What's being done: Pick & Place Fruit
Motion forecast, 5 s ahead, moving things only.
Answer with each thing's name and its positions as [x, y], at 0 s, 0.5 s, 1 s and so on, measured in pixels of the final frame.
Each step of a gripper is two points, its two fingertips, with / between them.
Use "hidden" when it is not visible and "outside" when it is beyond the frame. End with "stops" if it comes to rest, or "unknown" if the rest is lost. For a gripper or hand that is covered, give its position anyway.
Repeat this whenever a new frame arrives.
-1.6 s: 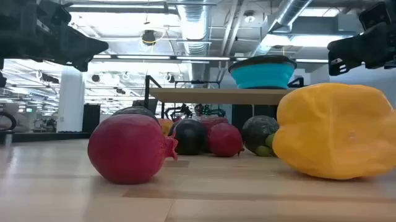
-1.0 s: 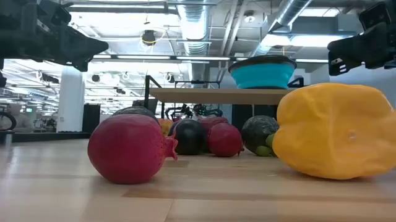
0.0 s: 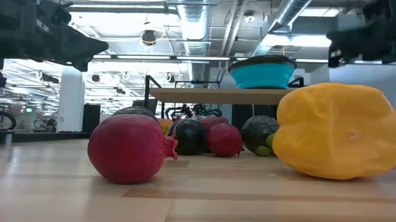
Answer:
small orange fruit: hidden hidden hidden hidden hidden hidden [307, 76] [239, 25] hidden hidden hidden
yellow bell pepper: [336, 131] [336, 131] [336, 131] [335, 131] [334, 130] [330, 131] stops
robot's left gripper: [108, 47]/[108, 47] [108, 40]/[108, 40] [109, 39]/[109, 39] [114, 56]/[114, 56] [115, 53]/[115, 53] [116, 52]/[116, 52] [116, 51]/[116, 51] stops
robot's right gripper: [327, 34]/[327, 34] outside [257, 17]/[256, 25] [305, 69]/[324, 90] [309, 126]/[349, 138] [308, 149]/[340, 154] [263, 62]/[280, 73] [235, 37]/[244, 39] [252, 76]/[258, 73] [255, 87]/[259, 81] [255, 66]/[263, 61]

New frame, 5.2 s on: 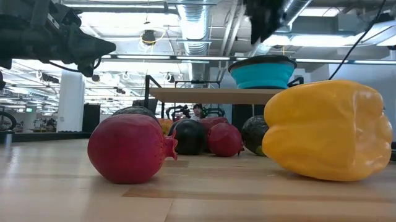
yellow bell pepper: [327, 130] [327, 130] [327, 130] [318, 130] [272, 131] [254, 131] [249, 130] [242, 115] [236, 91] [229, 67] [258, 17]
robot's left gripper: [116, 48]/[116, 48] [116, 49]/[116, 48] [116, 49]/[116, 48] [116, 49]/[116, 48] [116, 49]/[116, 49] [116, 49]/[116, 49] [116, 49]/[116, 49] [116, 49]/[116, 49] [117, 56]/[117, 56] [117, 52]/[117, 52] [112, 26]/[112, 26]
robot's right gripper: [251, 43]/[260, 42] outside [313, 46]/[316, 72] [295, 45]/[323, 78] [295, 94]/[330, 110] [262, 85]/[274, 101] [292, 105]/[232, 98] [276, 117]/[208, 107] [260, 137]/[203, 125] [220, 60]/[217, 65] outside/[275, 8]

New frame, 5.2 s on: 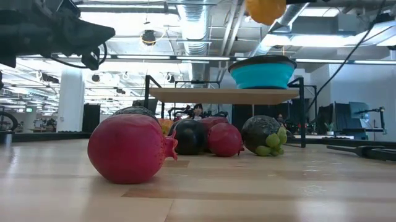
yellow bell pepper: [265, 4] [252, 31] [247, 52] [245, 63] [246, 67] hidden hidden hidden hidden hidden hidden
dark mangosteen with green cap: [263, 136] [263, 136] [263, 136] [263, 136] [263, 136] [263, 136] [263, 136] [263, 136] [265, 136] [276, 136] [261, 110]
robot's right gripper: outside/[274, 2] [242, 23]/[258, 31] [234, 52]/[250, 57] [236, 59]/[252, 65] [233, 61]/[253, 69] [238, 45]/[257, 55] outside/[251, 13] [239, 20]/[250, 39] [253, 110]/[280, 111] [257, 145]/[283, 142] [248, 130]/[264, 127]

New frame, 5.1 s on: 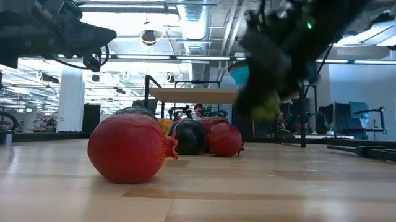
dark mangosteen with green cap: [257, 104] [207, 38] [199, 35] [195, 32] [194, 39] [191, 38] [186, 46] [187, 48] [184, 2] hidden hidden
robot's left gripper: [116, 34]/[116, 34] [138, 36]/[137, 33] [164, 51]/[152, 17] [183, 45]/[169, 2] [193, 61]/[187, 20] [200, 48]/[194, 16] [197, 54]/[190, 27] [198, 58]/[194, 32] [199, 9]/outside [200, 2]/outside [199, 3]/outside
robot's right gripper: [238, 108]/[254, 109] [189, 44]/[204, 51] [182, 42]/[197, 43] [184, 46]/[198, 46] [174, 43]/[190, 44] [174, 45]/[189, 45] [168, 50]/[187, 55] [205, 58]/[221, 52] [222, 22]/[249, 26] [175, 1]/outside outside

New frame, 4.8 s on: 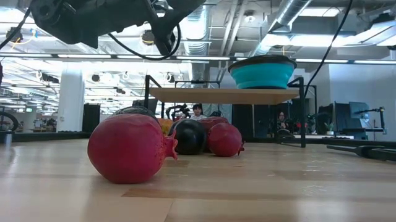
dark mangosteen with green cap: hidden [187, 0] [207, 0] [246, 18] [270, 38] [281, 52] hidden hidden hidden hidden hidden
robot's left gripper: [199, 3]/outside [200, 10]/outside [176, 21]/outside [148, 76]/[139, 63] [150, 73]/[142, 58] [151, 70]/[143, 54] [151, 69]/[144, 53] [152, 68]/[144, 52] [152, 68]/[144, 52] [152, 68]/[144, 52] [148, 71]/[132, 71]
robot's right gripper: outside outside [186, 7]/[202, 16] [238, 4]/[249, 12] [274, 55]/[286, 56] [274, 63]/[287, 65] [272, 70]/[285, 72] [266, 66]/[279, 70] [267, 63]/[283, 66] outside/[271, 8] [230, 19]/[250, 37]

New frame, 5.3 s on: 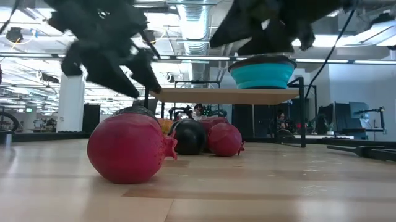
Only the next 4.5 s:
red and yellow apple: [161, 135] [161, 135] hidden hidden hidden hidden hidden [152, 48] [197, 32] [241, 15]
robot's left gripper: [159, 93]/[139, 98] [176, 122]/[155, 136] [171, 129]/[151, 141] [151, 107]/[130, 119] [151, 134]/[130, 145] [155, 117]/[141, 119] [152, 80]/[128, 61] [159, 72]/[136, 51] [167, 69]/[142, 46] [175, 71]/[152, 50]
robot's right gripper: [211, 43]/[237, 54] [214, 19]/[237, 34] [210, 25]/[234, 40] [210, 25]/[234, 41] [206, 31]/[230, 45] [204, 32]/[227, 48] [168, 21]/[177, 24] [137, 71]/[143, 49] [142, 64]/[151, 54] [233, 17]/[241, 20]

